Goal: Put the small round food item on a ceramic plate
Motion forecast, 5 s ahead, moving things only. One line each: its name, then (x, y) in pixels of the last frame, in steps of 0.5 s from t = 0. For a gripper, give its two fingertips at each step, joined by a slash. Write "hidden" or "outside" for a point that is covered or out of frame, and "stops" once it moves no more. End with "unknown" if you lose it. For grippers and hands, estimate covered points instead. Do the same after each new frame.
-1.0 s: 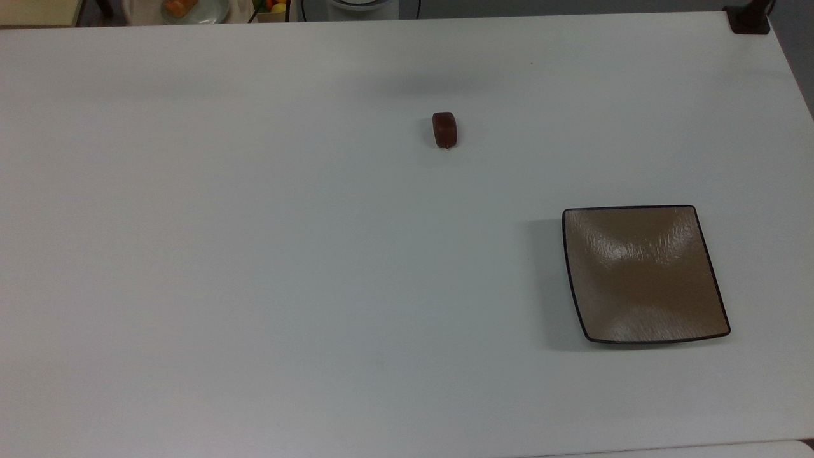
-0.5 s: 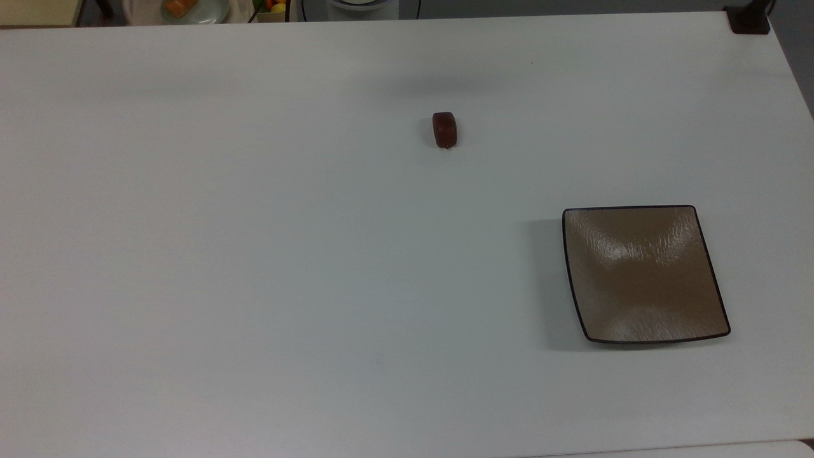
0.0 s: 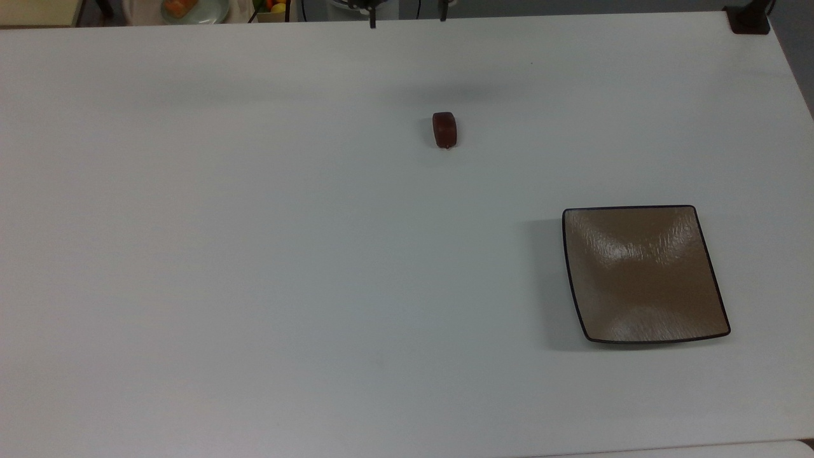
small reddish-brown food item: (444, 130) (444, 130) (444, 130) (444, 130) (444, 130) (444, 130) (445, 132) (456, 136) (489, 132) (549, 148) (611, 190)
gripper: (375, 23)/(439, 17) (404, 64)/(461, 60) (416, 95)/(470, 92) (428, 112)/(479, 107) (422, 123)/(464, 118) (433, 126)/(452, 123) (439, 127)/(448, 126) (451, 134)/(456, 134) (482, 118)/(488, 117) (545, 135)/(553, 133) (608, 185)/(617, 182)

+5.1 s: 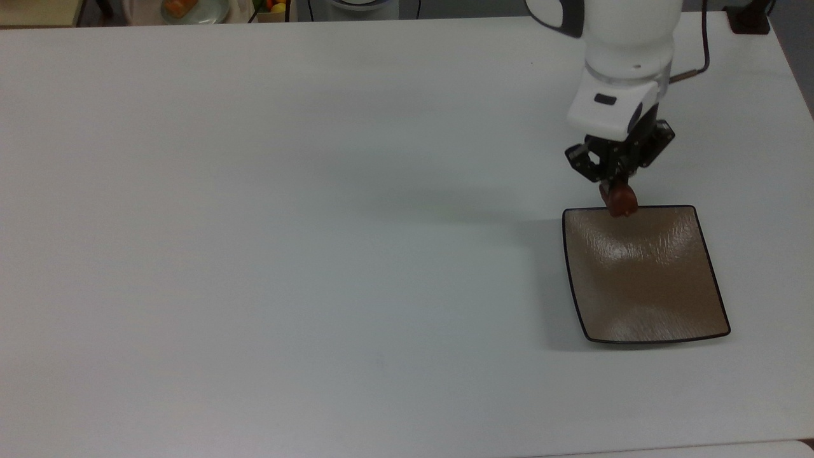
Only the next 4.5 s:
small reddish-brown food item: (618, 195) (633, 244) (637, 265) (633, 279) (636, 285) stops
gripper: (611, 191)/(620, 188) (625, 245)/(636, 241) (630, 264)/(641, 261) (607, 267)/(658, 255) (598, 242)/(667, 229) (464, 84)/(539, 86) outside (359, 1)/outside (353, 6)/(423, 1) (326, 8)/(397, 5)

